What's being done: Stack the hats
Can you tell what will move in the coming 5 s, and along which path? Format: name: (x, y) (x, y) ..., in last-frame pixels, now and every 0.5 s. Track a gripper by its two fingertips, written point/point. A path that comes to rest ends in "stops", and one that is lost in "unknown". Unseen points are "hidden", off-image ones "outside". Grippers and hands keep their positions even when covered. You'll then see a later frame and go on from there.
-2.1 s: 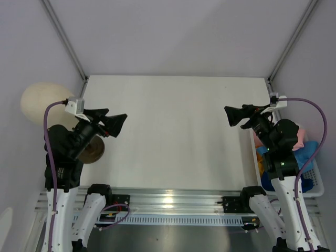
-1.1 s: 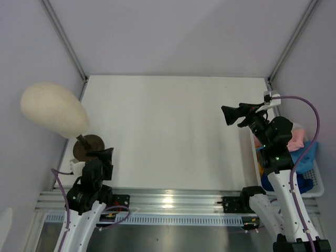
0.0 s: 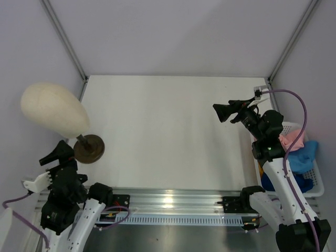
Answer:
mannequin head on stand: (62, 121) (62, 121) (62, 121) (62, 121) (62, 121) (62, 120) (63, 118) (66, 112) (73, 107) (95, 98) (115, 94)
robot's left gripper: (64, 158)/(61, 141) (52, 145)/(56, 125) (41, 143)/(45, 122) (31, 131)/(33, 107) (40, 149)/(38, 127) (62, 153)/(58, 136) (68, 152)/(61, 139) (63, 137)/(59, 123) (71, 127)/(69, 115) (88, 109)/(90, 99) (115, 104)/(117, 95)
robot's right gripper: (214, 104)/(229, 101) (208, 106)/(222, 101) (200, 109)/(213, 104) (195, 105)/(207, 99) (189, 101)/(201, 95) (176, 87)/(188, 75) (174, 88)/(185, 76) (173, 89)/(183, 77) (172, 92)/(183, 80) (173, 94)/(185, 84) (180, 95)/(194, 87)

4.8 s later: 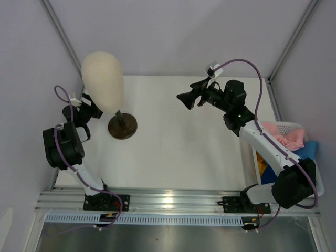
mannequin head on stand: (109, 94) (127, 94) (148, 102) (165, 109) (175, 112) (177, 112) stops
robot's left gripper: (106, 105)/(108, 96) (131, 107)/(134, 99) (151, 118)/(155, 110) (163, 126)/(166, 116) (167, 132)/(171, 121) (157, 139)/(164, 127) (123, 131)/(137, 124) (117, 138)/(134, 135) (115, 140)/(132, 137) (119, 141)/(136, 140) (117, 142)/(134, 140)
robot's right gripper: (177, 95)/(190, 85) (191, 92)/(207, 89) (210, 92)/(226, 94) (229, 97)/(244, 105) (232, 97)/(247, 106) (237, 104)/(252, 114) (269, 114)/(282, 132) (268, 133)/(280, 150) (289, 146)/(294, 169) (294, 146)/(300, 166) (299, 158)/(302, 170)

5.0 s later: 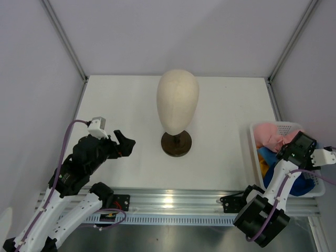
light blue bucket hat: (287, 158) (279, 151) (258, 100) (204, 70) (191, 67) (189, 74) (186, 82) (178, 81) (172, 81) stops
robot's left gripper: (117, 142)/(134, 140) (116, 142)/(133, 140) (115, 141)/(132, 139) (111, 137)/(128, 134) (110, 129)/(127, 126) (110, 109)/(126, 107) (147, 78)/(159, 83) (157, 72)/(157, 72) (143, 83)/(143, 83) (149, 93)/(149, 93) (146, 99)/(146, 99)
robot's right gripper: (299, 159)/(301, 168) (295, 139)/(295, 139) (269, 90)/(269, 90) (213, 55)/(213, 55) (199, 51)/(199, 51) (195, 64)/(195, 63) (193, 69)/(193, 69) (188, 71)/(188, 70) (188, 69)/(197, 61) (214, 78)/(227, 73) (198, 92)/(203, 97)

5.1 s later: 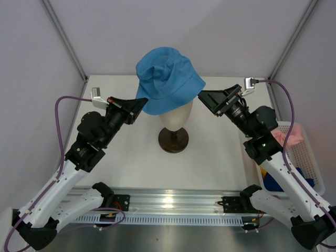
mannequin head on stand: (174, 109) (174, 109) (174, 109) (174, 109) (174, 109) (175, 109) (178, 109) (181, 109) (184, 110) stops
light blue bucket hat: (170, 81) (167, 88) (168, 88) (169, 88) (169, 84) (171, 75) (175, 83) (180, 91) (181, 94) stops
robot's left gripper: (146, 99)/(146, 99) (146, 99)/(146, 99) (144, 99)/(144, 99) (147, 100)/(147, 100) (148, 100)/(148, 100) (146, 87)/(146, 87) (147, 98)/(147, 98) (145, 105)/(145, 105) (139, 101)/(142, 93) (154, 103)/(156, 94) (159, 97)/(158, 90)
robot's right gripper: (198, 90)/(200, 95) (217, 89)/(214, 95) (206, 90)/(209, 98) (197, 93)/(201, 101) (196, 92)/(196, 92) (204, 76)/(204, 76) (207, 92)/(207, 92) (210, 105)/(210, 105) (208, 106)/(208, 106) (209, 102)/(209, 102) (208, 102)/(208, 102)

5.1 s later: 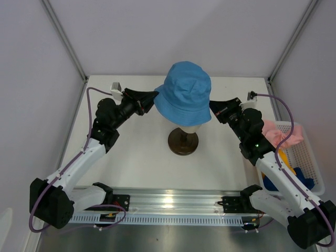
mannequin head on stand: (186, 111) (186, 111) (186, 111) (184, 111) (181, 110) (180, 110) (180, 108) stops
robot's left gripper: (159, 95)/(158, 92) (161, 98)/(161, 98) (163, 106)/(163, 106) (162, 107)/(162, 107) (157, 108)/(157, 108) (158, 103)/(158, 103) (161, 93)/(161, 93) stops
robot's right gripper: (208, 101)/(208, 101) (211, 100)/(211, 100) (216, 94)/(216, 94) (213, 93)/(213, 93) (211, 90)/(214, 94) (211, 86)/(215, 93) (224, 88)/(227, 95) (211, 91)/(215, 99) (207, 89)/(208, 97) (208, 87)/(207, 95) (211, 91)/(211, 91)

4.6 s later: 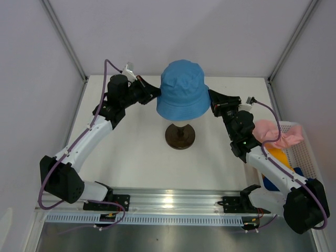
pink bucket hat: (277, 135) (277, 135) (277, 135) (277, 135) (277, 135) (277, 135) (277, 135) (277, 132) (270, 104) (231, 68) (200, 68)
robot's left gripper: (163, 91)/(163, 91) (161, 92)/(161, 92) (157, 93)/(157, 93) (154, 91)/(154, 91) (149, 93)/(155, 89) (107, 102)/(122, 96) (106, 121)/(124, 117) (103, 125)/(122, 123) (105, 124)/(124, 123) (105, 112)/(123, 115) (108, 103)/(125, 107)
robot's right gripper: (209, 90)/(209, 91) (210, 93)/(210, 93) (208, 95)/(208, 95) (202, 102)/(202, 102) (203, 108)/(205, 111) (257, 95)/(270, 108) (268, 120)/(282, 136) (269, 138)/(272, 142) (285, 102)/(285, 102) (241, 58)/(241, 58) (207, 47)/(207, 47)

